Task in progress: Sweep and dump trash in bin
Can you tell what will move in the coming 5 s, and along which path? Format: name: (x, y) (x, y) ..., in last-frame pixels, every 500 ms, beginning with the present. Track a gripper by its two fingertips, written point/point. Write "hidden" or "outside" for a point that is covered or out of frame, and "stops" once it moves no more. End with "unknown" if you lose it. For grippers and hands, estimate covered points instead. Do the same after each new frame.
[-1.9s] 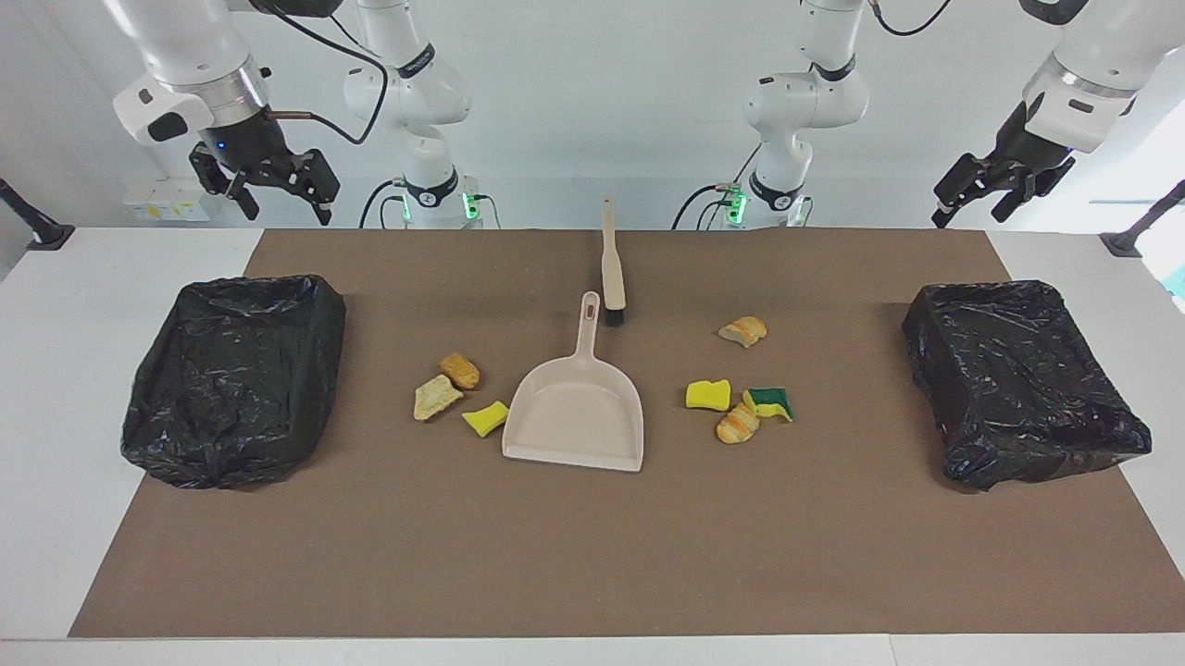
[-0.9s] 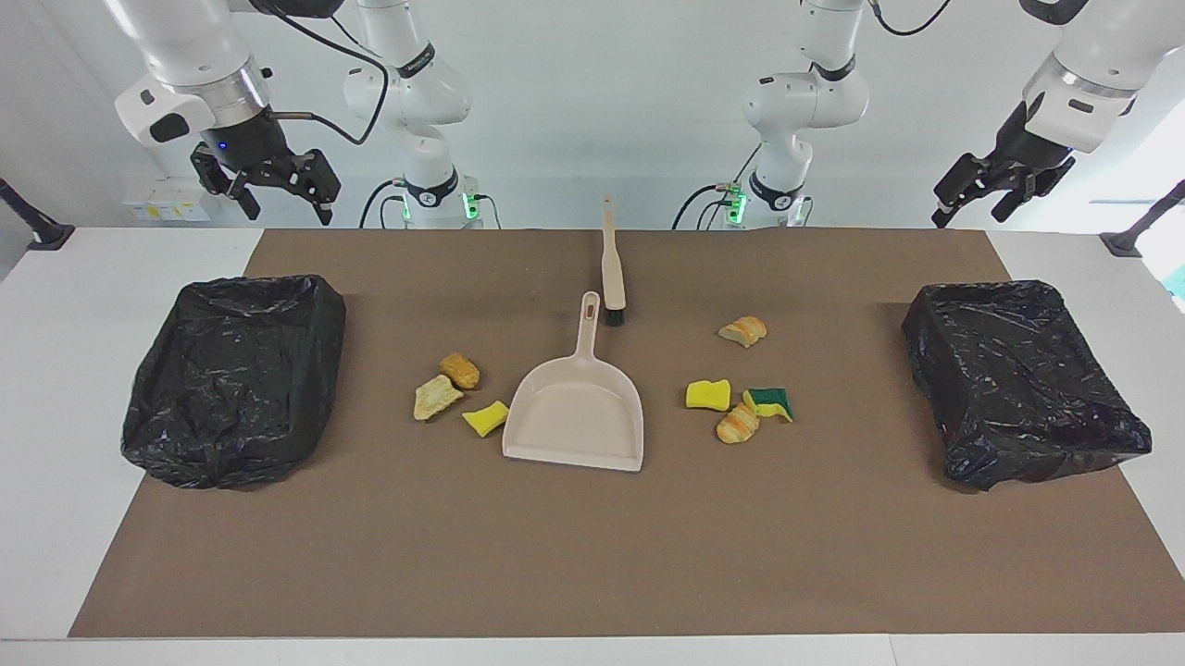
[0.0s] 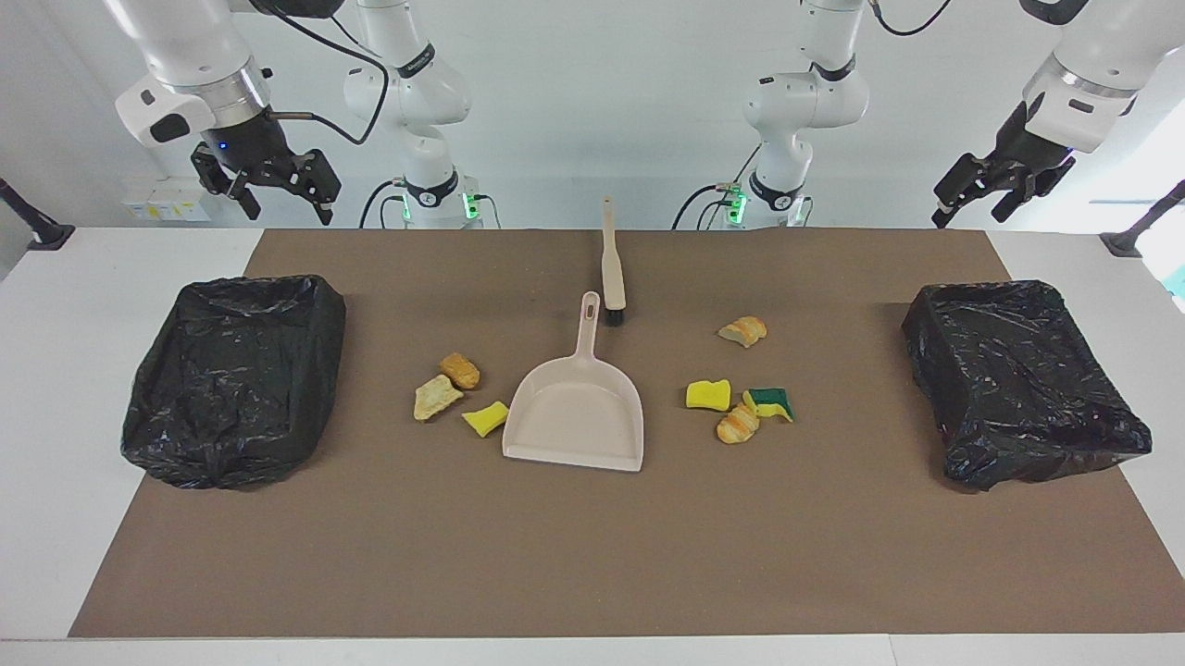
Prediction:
robot's left gripper: (943, 223)/(998, 217) (943, 223)/(998, 217) (943, 223)/(998, 217) (943, 223)/(998, 217) (943, 223)/(998, 217) (944, 222)/(999, 216) (911, 216)/(972, 216) (811, 212)/(870, 214) (695, 219)/(747, 223) (637, 220)/(683, 228) (602, 234)/(645, 240)
robot's right gripper: (257, 216)/(324, 221) (258, 216)/(325, 221) (259, 216)/(325, 221) (262, 215)/(328, 220) (279, 225)/(344, 228) (322, 258)/(388, 258) (381, 298)/(443, 299) (429, 308)/(490, 311) (456, 306)/(516, 307) (467, 304)/(526, 305) (519, 325)/(574, 323)

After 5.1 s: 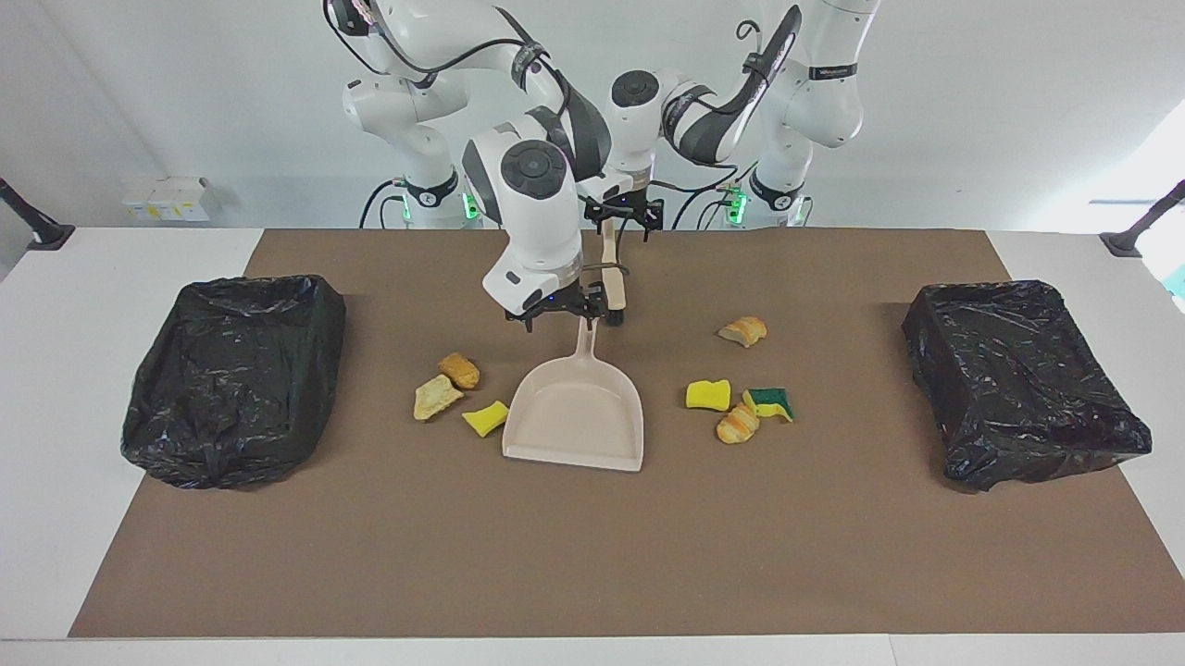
beige dustpan: (576, 398) (576, 398) (577, 398) (585, 397) (594, 390) (584, 386) (560, 379) (553, 374) (555, 371) stops
beige hand brush: (611, 268) (611, 268) (613, 268) (616, 267) (633, 254) (686, 251) (802, 299) (808, 332) (783, 356) (725, 362) (669, 346)
yellow sponge piece: (707, 394) (707, 394) (707, 394) (707, 394) (707, 394) (707, 394) (707, 394) (707, 394) (702, 393) (654, 392) (596, 383)
green and yellow sponge piece: (768, 403) (768, 403) (768, 403) (768, 403) (768, 403) (768, 403) (768, 403) (768, 403) (754, 406) (699, 408) (636, 390)
striped croissant piece: (737, 424) (737, 424) (737, 424) (737, 424) (737, 424) (737, 424) (737, 424) (737, 424) (730, 428) (707, 439) (695, 445)
robot's left gripper: (600, 233)/(642, 239) (591, 228)/(632, 235) (599, 239)/(622, 243) (612, 236)/(623, 238) (631, 220)/(642, 221) (684, 211)/(697, 212) (790, 252)/(803, 252) (805, 306)/(816, 302) (749, 321)/(761, 319) (714, 328)/(727, 329) (660, 309)/(672, 311)
robot's right gripper: (531, 329)/(585, 327) (558, 339)/(605, 338) (564, 333)/(595, 332) (572, 332)/(588, 331) (555, 322)/(572, 317) (518, 333)/(531, 322) (482, 347)/(490, 333) (479, 364)/(481, 348) (483, 365)/(484, 350) (490, 367)/(491, 352) (492, 367)/(493, 352)

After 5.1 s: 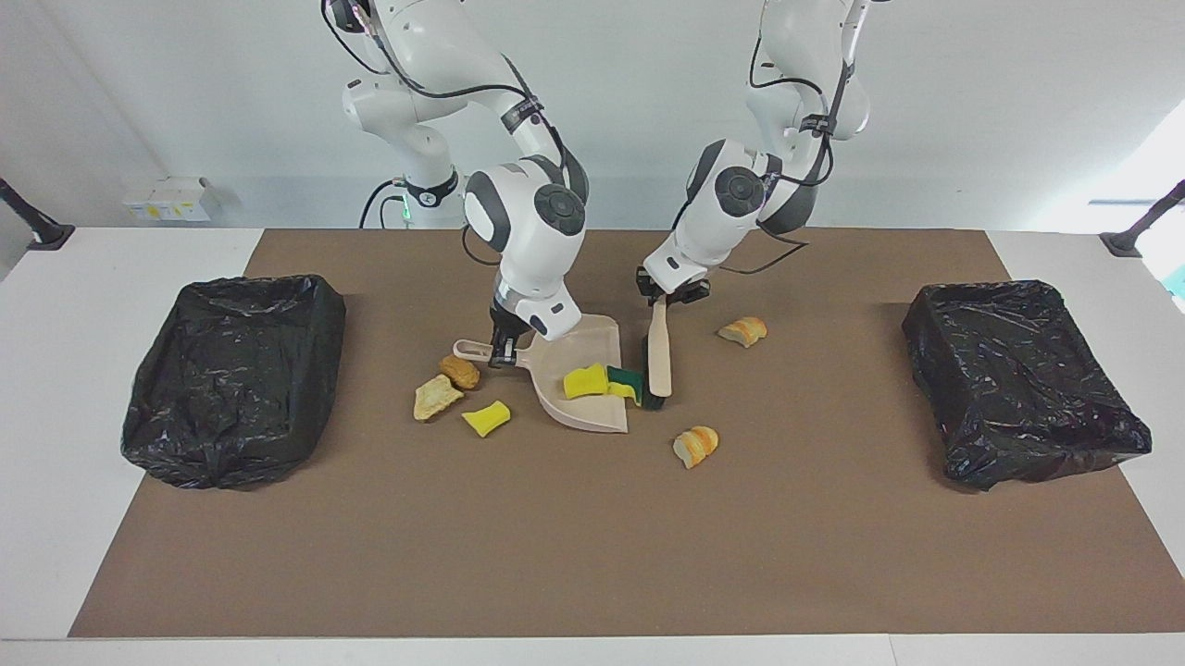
beige hand brush: (657, 342) (676, 326) (752, 298) (764, 294) (730, 311) (687, 325) (638, 320) (670, 344) (742, 387) (718, 392) (694, 393)
yellow sponge piece: (585, 381) (569, 377) stops
green and yellow sponge piece: (624, 385) (609, 379) (609, 379) (609, 379) (609, 379) (609, 379) (603, 381) stops
golden bread piece: (743, 331) (743, 331) (743, 331) (743, 331) (712, 342) (659, 355) (611, 354) stops
robot's left gripper: (650, 304)/(662, 307) (660, 288)/(672, 288) (720, 265)/(731, 260) (726, 269)/(735, 262) (696, 285)/(705, 279) (660, 295)/(671, 292) (620, 285)/(632, 286) (658, 294)/(671, 296) (752, 344)/(766, 349) (736, 375)/(749, 381) (703, 355)/(716, 360)

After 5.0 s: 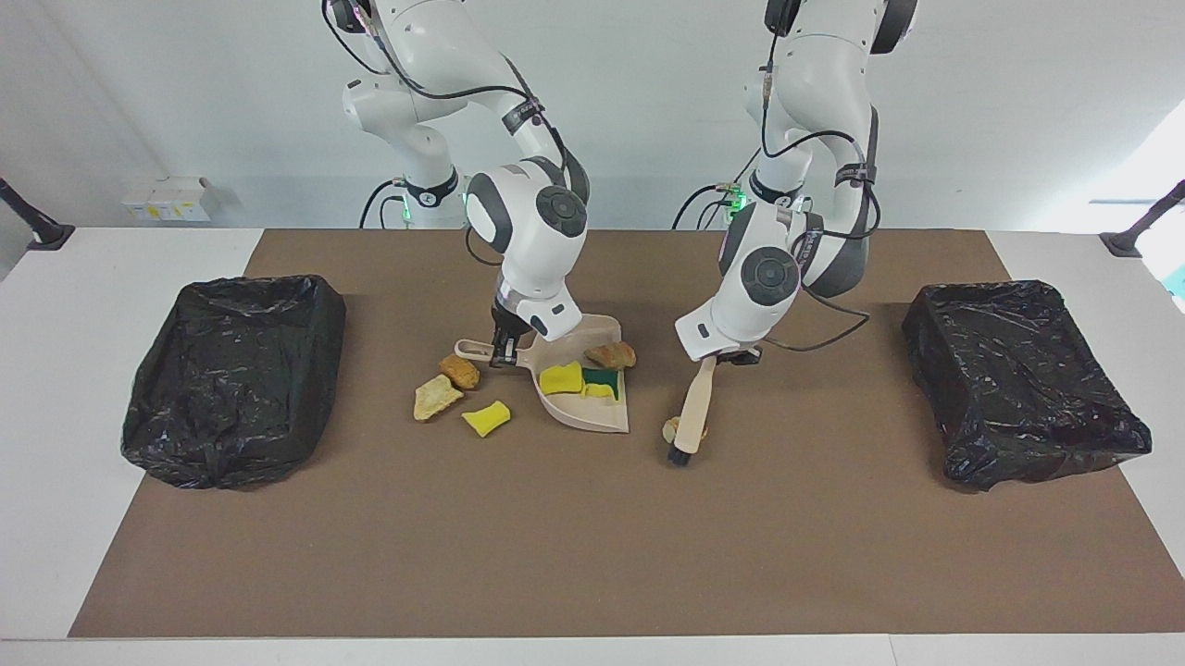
beige dustpan: (565, 370) (565, 370) (565, 370) (560, 374) (533, 367) (492, 352) (417, 329) (318, 315) (208, 326) (159, 334) (172, 332)
beige hand brush: (696, 396) (672, 366) (655, 341) (661, 320) (650, 297) (609, 277) stops
yellow sponge piece: (561, 379) (559, 373) (555, 363) (550, 361) (522, 354) (477, 338) (402, 318) (306, 304) (198, 310) (150, 315) (189, 314)
green and yellow sponge piece: (598, 383) (591, 374) (578, 358) (569, 354) (541, 346) (498, 330) (424, 308) (328, 293) (225, 298) (181, 306) (222, 308)
golden bread piece: (611, 355) (606, 350) (598, 341) (592, 340) (568, 330) (528, 311) (456, 286) (367, 274) (271, 288) (229, 301) (260, 305)
striped croissant piece: (683, 431) (647, 401) (617, 377) (601, 370) (576, 362) (537, 344) (466, 318) (371, 307) (267, 322) (220, 336) (242, 346)
robot's left gripper: (705, 357)/(717, 362) (653, 311)/(664, 316) (644, 290)/(655, 295) (652, 283)/(664, 284) (642, 254)/(654, 253) (585, 244)/(597, 243) (591, 249)/(602, 249) (593, 252)/(604, 252) (588, 257)/(626, 253) (624, 283)/(668, 275) (701, 305)/(746, 295)
robot's right gripper: (495, 366)/(496, 352) (495, 366)/(496, 352) (495, 367)/(496, 352) (492, 368)/(494, 353) (470, 372)/(473, 356) (418, 363)/(419, 346) (330, 348)/(330, 330) (227, 328)/(230, 311) (107, 312)/(116, 295) (42, 303)/(55, 287) (67, 285)/(78, 269)

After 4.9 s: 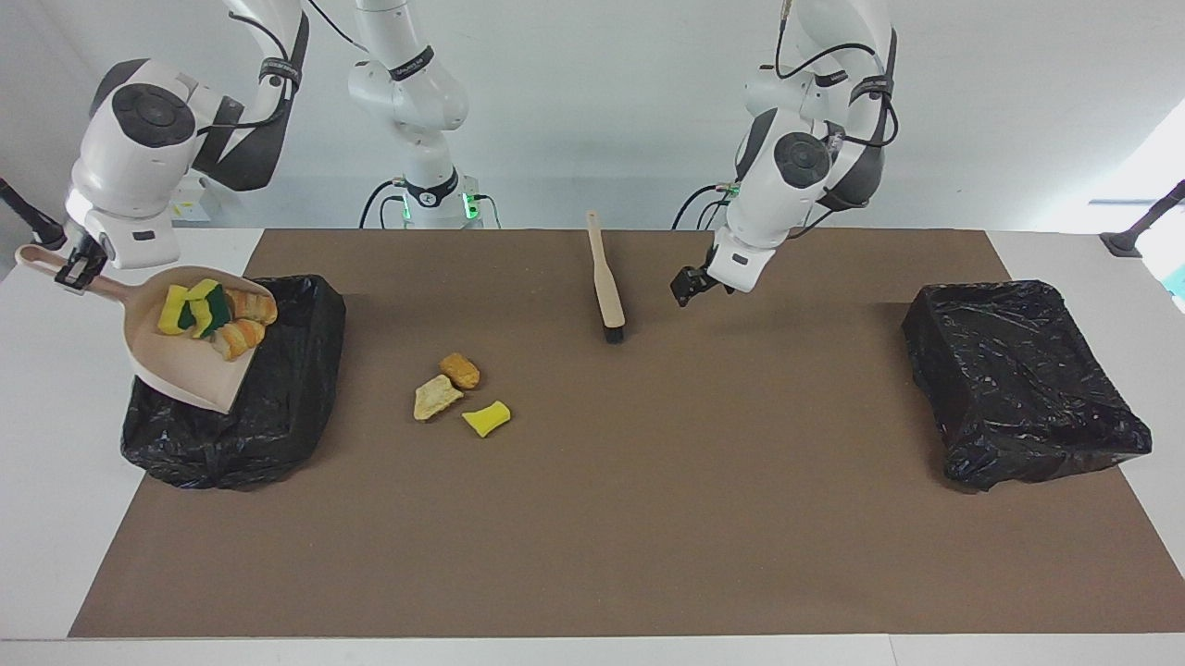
beige dustpan: (176, 333) (156, 328) (148, 326) (134, 313) (207, 325) (297, 354) (371, 396) (452, 420) (531, 425) (582, 439) (598, 447)
yellow sponge piece: (176, 311) (237, 324) (242, 331) (210, 346) hidden (209, 346) stops
green and yellow sponge piece: (207, 307) (277, 311) (274, 307) (274, 307) hidden (274, 307) stops
golden bread piece: (252, 307) (288, 298) (289, 298) (289, 298) hidden hidden hidden (289, 298) stops
striped croissant piece: (237, 339) (259, 372) (263, 372) (263, 372) hidden hidden (263, 372) stops
robot's left gripper: (683, 303)/(726, 292) (776, 314)/(823, 311) (837, 292)/(888, 294) (877, 240)/(935, 242) (894, 197)/(955, 199) stops
robot's right gripper: (72, 289)/(83, 273) (51, 282)/(63, 266) (42, 278)/(53, 262) (24, 269)/(33, 252) (96, 292)/(105, 276) (193, 312)/(207, 297) (295, 337)/(312, 326) (398, 348)/(416, 341) (499, 346)/(517, 341) (574, 366)/(592, 365) (583, 375)/(615, 374)

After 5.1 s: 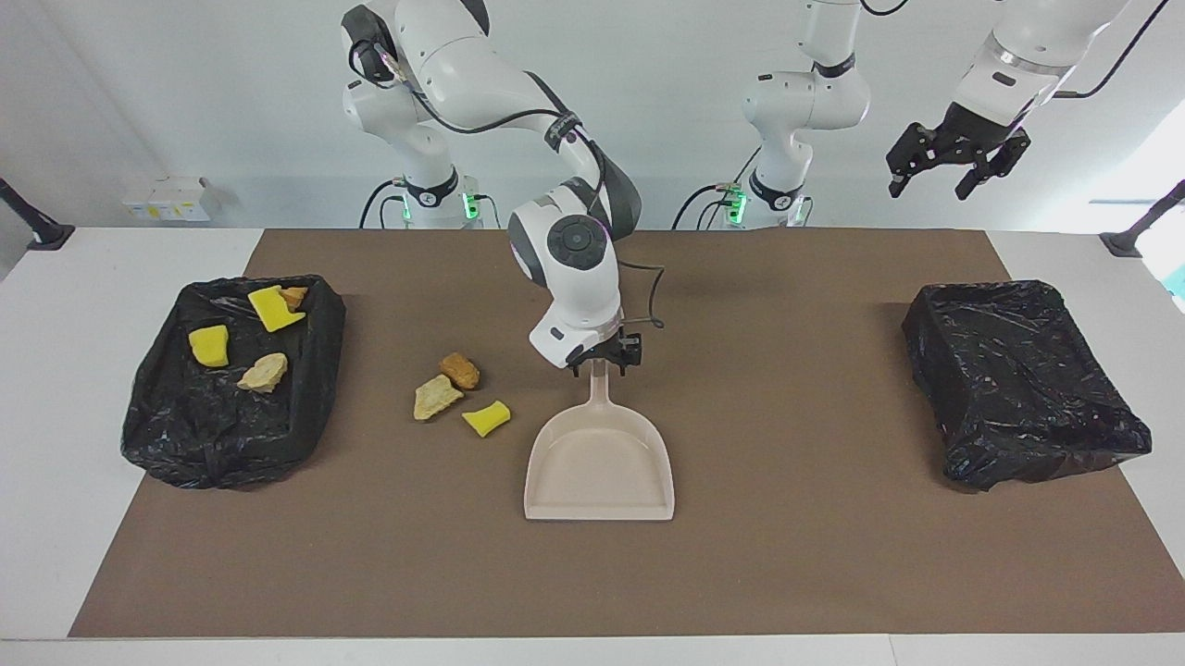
beige hand brush: hidden (605, 283) (605, 283) (605, 283) (605, 283) (605, 283) (603, 283) (581, 275) (534, 273) (466, 299) (406, 329)
robot's left gripper: (898, 193)/(960, 194) (898, 193)/(960, 194) (898, 193)/(960, 194) (898, 193)/(960, 194) (898, 193)/(960, 194) (895, 194)/(957, 195) (889, 238)/(955, 241) (813, 302)/(880, 312) (695, 355)/(756, 363) (602, 367)/(657, 376) (579, 366)/(630, 376)
robot's right gripper: (579, 374)/(620, 373) (565, 350)/(619, 348) (545, 298)/(599, 296) (560, 256)/(608, 251) (566, 245)/(610, 239) (577, 246)/(610, 241) (586, 248)/(599, 246) (580, 239)/(591, 237) (536, 222)/(548, 222) (460, 251)/(474, 253) (395, 288)/(409, 289)

